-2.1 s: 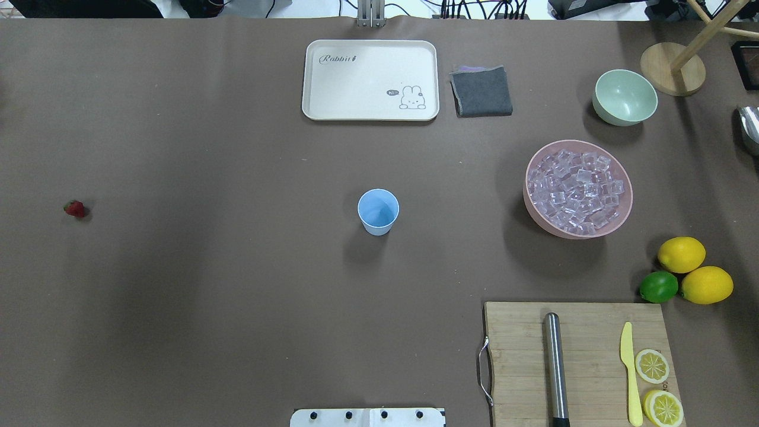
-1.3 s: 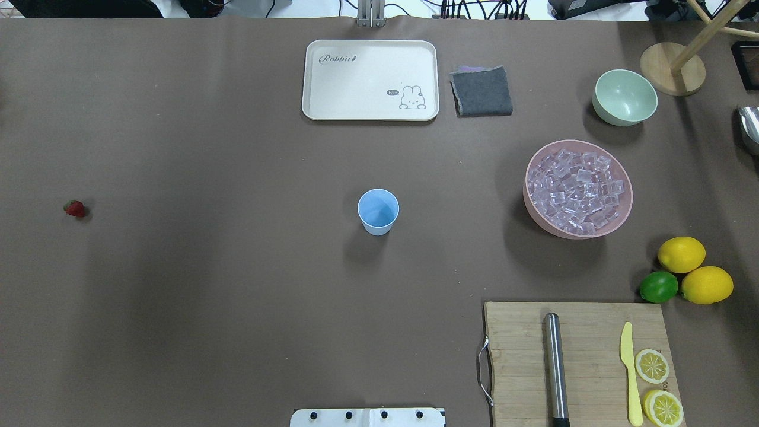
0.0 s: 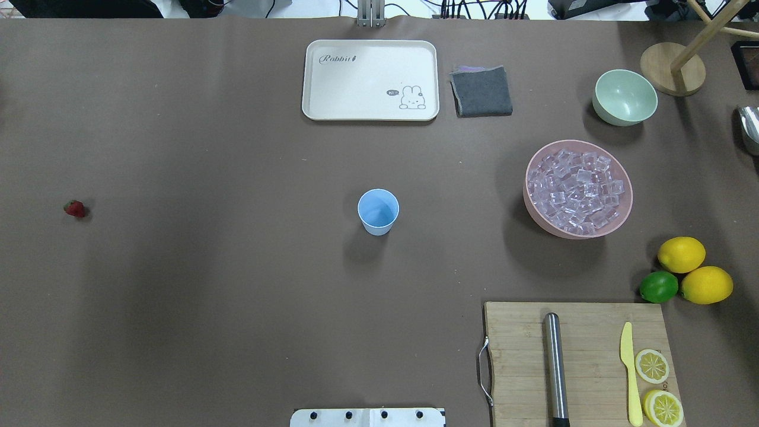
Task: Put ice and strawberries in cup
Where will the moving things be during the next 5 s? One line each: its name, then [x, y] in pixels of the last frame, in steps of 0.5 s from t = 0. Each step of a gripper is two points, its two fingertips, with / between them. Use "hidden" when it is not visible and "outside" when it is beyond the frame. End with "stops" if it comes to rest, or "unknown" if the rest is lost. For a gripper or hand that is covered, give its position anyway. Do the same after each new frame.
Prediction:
clear ice cube: [568, 173] [568, 173] [568, 173] [568, 173] [568, 173] [568, 173] [568, 173] [566, 171] [566, 144] [552, 114] [488, 129]
robot's right gripper: outside outside [698, 84]/[741, 96] [588, 106]/[631, 115] [558, 149]/[601, 154] [557, 164]/[598, 167] [560, 174]/[595, 176] [561, 176]/[578, 176] [565, 147]/[582, 149] [542, 104]/[560, 107] [478, 126]/[496, 127]

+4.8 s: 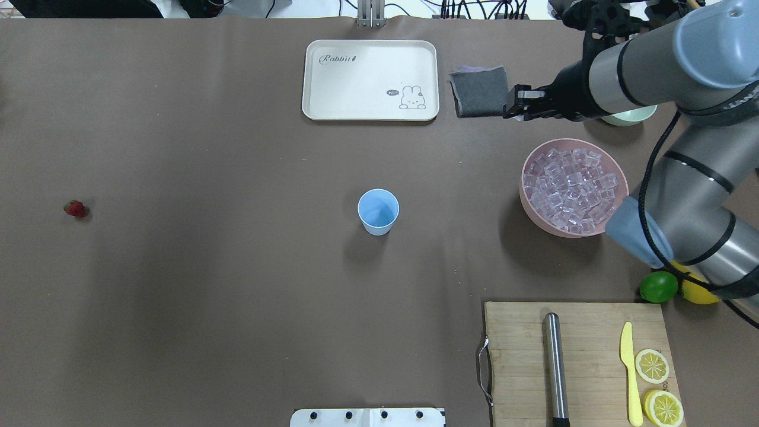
clear ice cube: [516, 114] [444, 152] hidden hidden hidden hidden [381, 216] stops
robot's right gripper: [505, 113]/[523, 115] [437, 151]/[455, 151] [388, 180]/[407, 178] [373, 190]/[391, 188] [369, 203]/[387, 200] [365, 204]/[386, 200] [385, 187]/[413, 183] [447, 159]/[491, 156] [535, 144]/[581, 145] [558, 164]/[604, 163] [527, 184]/[572, 183]

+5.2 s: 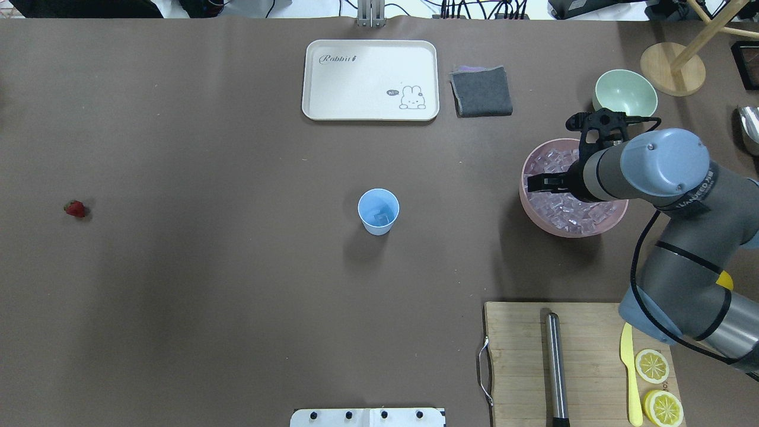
clear ice cube: [553, 199] [553, 199] [553, 199] [553, 199] [556, 197] [567, 184] [574, 156] [524, 136] [463, 154] [423, 183] hidden
robot's right gripper: [536, 186]/[581, 185] [558, 190]/[604, 188] [542, 196]/[587, 195] [545, 196]/[582, 196] [553, 193]/[573, 193] [569, 177]/[586, 177] [567, 146]/[584, 147] [515, 124]/[532, 124] [452, 143]/[469, 143] [410, 178]/[427, 176] [397, 202]/[413, 198]

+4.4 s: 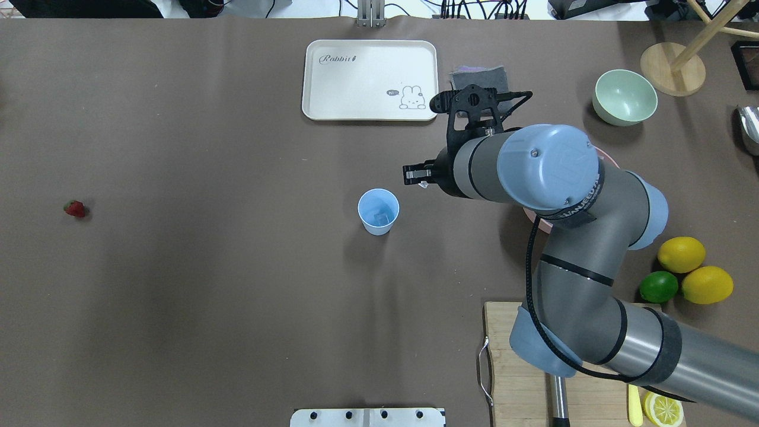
clear ice cube: [423, 183] hidden hidden hidden hidden [372, 217] stops
robot's right gripper: [416, 171]/[433, 169] [400, 198]/[417, 195] [380, 203]/[396, 199] [370, 202]/[386, 197] [359, 203]/[393, 193] [370, 197]/[415, 185] [427, 175]/[472, 166] [495, 159]/[540, 153] [561, 154]/[608, 152] [572, 171]/[620, 169] [551, 187]/[597, 184]

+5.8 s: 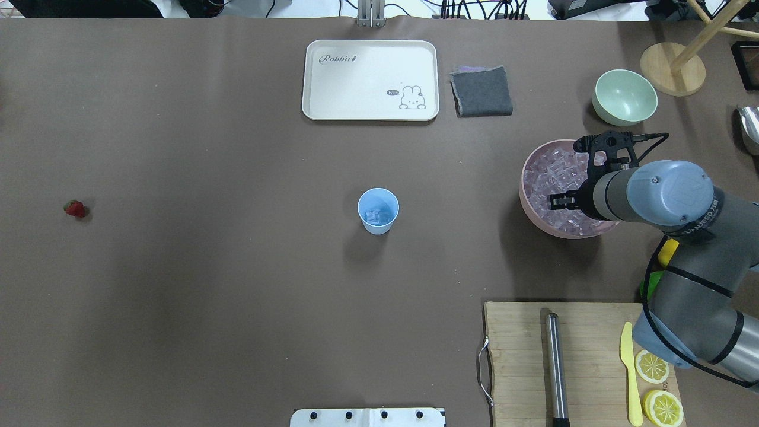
clear ice cube: [559, 208] [559, 207] [563, 186] [531, 156] [481, 155] [429, 182] [394, 202] hidden hidden hidden [377, 209]
robot's right gripper: [553, 201]/[588, 198] [563, 200]/[577, 199] [564, 182]/[579, 181] [532, 143]/[547, 142] [475, 147]/[490, 145] [424, 175]/[439, 172] [399, 191]/[414, 187] [375, 197]/[390, 193] [374, 195]/[388, 190] [367, 196]/[387, 188] [359, 198]/[402, 181]

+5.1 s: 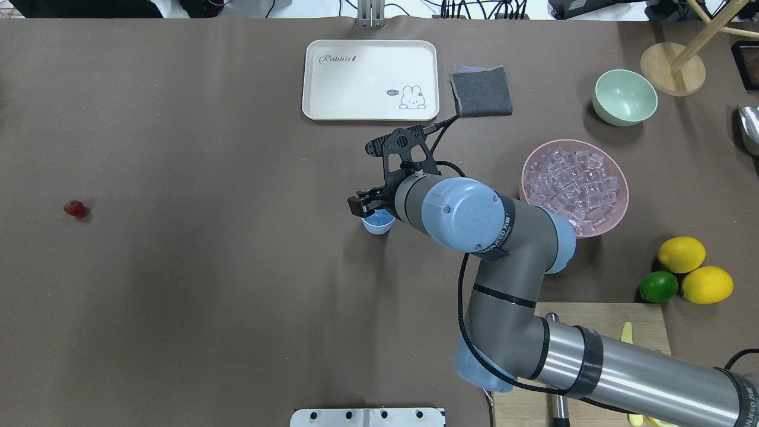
robot's left gripper: outside outside outside/[3, 115] [14, 141]/[56, 142] [27, 141]/[68, 141] [35, 139]/[76, 140] [37, 136]/[79, 138] [38, 135]/[80, 137] [38, 136]/[80, 138] [44, 144]/[85, 146] [52, 152]/[93, 155]
robot's right gripper: [362, 195]/[406, 179] [405, 174]/[448, 159] [466, 153]/[509, 138] [516, 138]/[559, 126] [597, 107]/[639, 98] [669, 128]/[712, 125] [705, 136]/[749, 138] [744, 122]/outside outside outside outside

